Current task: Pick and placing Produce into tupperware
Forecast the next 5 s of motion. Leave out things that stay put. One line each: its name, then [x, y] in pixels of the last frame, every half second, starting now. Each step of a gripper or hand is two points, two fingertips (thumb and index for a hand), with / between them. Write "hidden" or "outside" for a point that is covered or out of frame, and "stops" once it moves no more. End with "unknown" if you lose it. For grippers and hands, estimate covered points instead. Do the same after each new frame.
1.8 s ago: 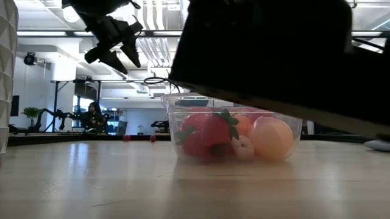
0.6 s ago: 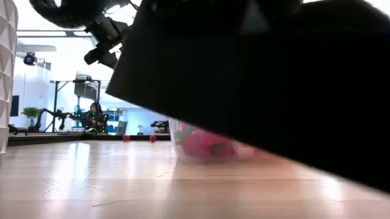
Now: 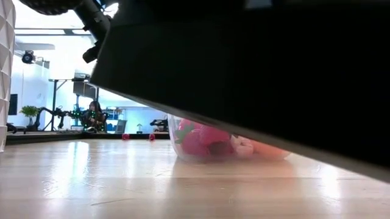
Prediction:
black tape dispenser: [247, 70] [226, 62] [213, 58] [235, 43] [255, 27] [222, 41] [189, 55] [201, 73] [200, 85] [198, 97] [198, 103]
human hand: outside outside outside outside [345, 2]/[280, 76] [340, 5]/[265, 105] [335, 9]/[250, 135] [372, 6]/[280, 195] outside outside outside
robot's right gripper: [181, 137]/[188, 140] [180, 137]/[186, 139] [182, 137]/[185, 138] [183, 138]/[184, 138] [177, 127]/[180, 127] [177, 128]/[177, 127] [181, 137]/[181, 136] [179, 138]/[180, 137] stops

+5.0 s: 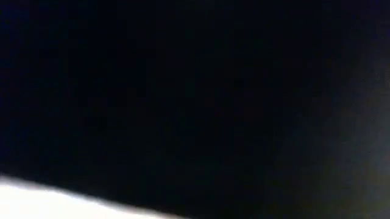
black tape dispenser: [198, 103] [207, 56] [207, 24] [184, 48] [189, 57] [195, 67] [199, 102] [196, 107] [199, 75] [197, 86] [200, 89]
human hand: outside outside [312, 0]/[232, 98] [321, 0]/[212, 152] [340, 0]/[219, 166] [360, 0]/[227, 179] outside outside [360, 0]/[210, 170] outside outside

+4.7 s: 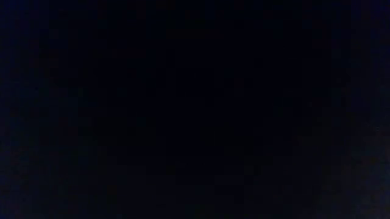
black tape dispenser: [195, 109] [204, 75] [213, 40] [213, 40] [213, 30] hidden hidden hidden hidden hidden hidden
small red berry: hidden hidden hidden hidden hidden hidden hidden [182, 57] [210, 23] [211, 29] hidden
human hand: outside outside [389, 37]/[386, 167] [389, 37]/[372, 179] [389, 24]/[369, 158] outside outside outside outside outside outside
robot's left gripper: [130, 76]/[140, 71] [130, 76]/[140, 71] [130, 76]/[140, 71] [130, 76]/[140, 71] [128, 79]/[138, 75] [127, 79]/[137, 75] [129, 78]/[137, 73] [130, 71]/[138, 64] [130, 71]/[138, 63] [132, 70]/[139, 62] [131, 77]/[139, 70]
robot's right gripper: [174, 137]/[176, 136] [175, 139]/[178, 137] [181, 140]/[185, 139] [180, 140]/[183, 138] [181, 139]/[183, 138] [180, 126]/[182, 126] [183, 104]/[186, 105] [182, 58]/[186, 59] [210, 24]/[216, 26] [220, 53]/[227, 54] [239, 104]/[247, 104]

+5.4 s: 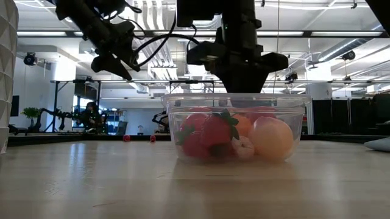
robot's left gripper: [132, 79]/[139, 71] [132, 79]/[139, 71] [133, 79]/[140, 72] [134, 85]/[142, 78] [136, 79]/[143, 69] [116, 102]/[128, 99] [112, 122]/[123, 122] [119, 128]/[131, 127] [120, 122]/[132, 119] [118, 119]/[124, 120] [112, 128]/[118, 129]
robot's right gripper: [241, 110]/[249, 110] [231, 107]/[250, 106] [217, 76]/[237, 78] [218, 52]/[232, 53] [200, 54]/[212, 60] [197, 51]/[208, 58] [211, 66]/[221, 70] [217, 70]/[226, 74] stops

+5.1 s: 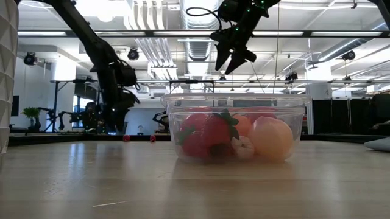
white faceted vase: [6, 74] [7, 77] [13, 82] [21, 89] [24, 90] [26, 91] stops
robot's left gripper: [114, 130]/[120, 131] [115, 130]/[119, 131] [115, 132]/[120, 132] [121, 132]/[128, 132] [124, 133]/[132, 132] [124, 135]/[130, 135] [122, 138]/[127, 137] [122, 137]/[128, 137] [123, 137]/[126, 137] [122, 135]/[125, 134] [121, 134]/[131, 132]

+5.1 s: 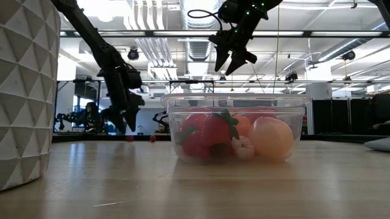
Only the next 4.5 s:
small red berry: [130, 138] [129, 138] [129, 138] [129, 138] [128, 138] [127, 138] [127, 134] [127, 124] [150, 100] [178, 72]
robot's left gripper: [124, 133]/[132, 131] [125, 135]/[132, 134] [127, 135]/[133, 135] [127, 139]/[131, 138] [125, 140]/[130, 140] [126, 140]/[128, 140] [127, 134]/[129, 134] [126, 125]/[128, 125] [151, 95]/[151, 93] [175, 72]/[174, 70]
robot's right gripper: [217, 71]/[226, 75] [217, 71]/[226, 75] [217, 71]/[226, 75] [217, 71]/[226, 75] [218, 72]/[227, 75] [219, 72]/[228, 75] [219, 72]/[228, 75] [219, 72]/[228, 75] [224, 75]/[233, 78] [239, 48]/[248, 51]

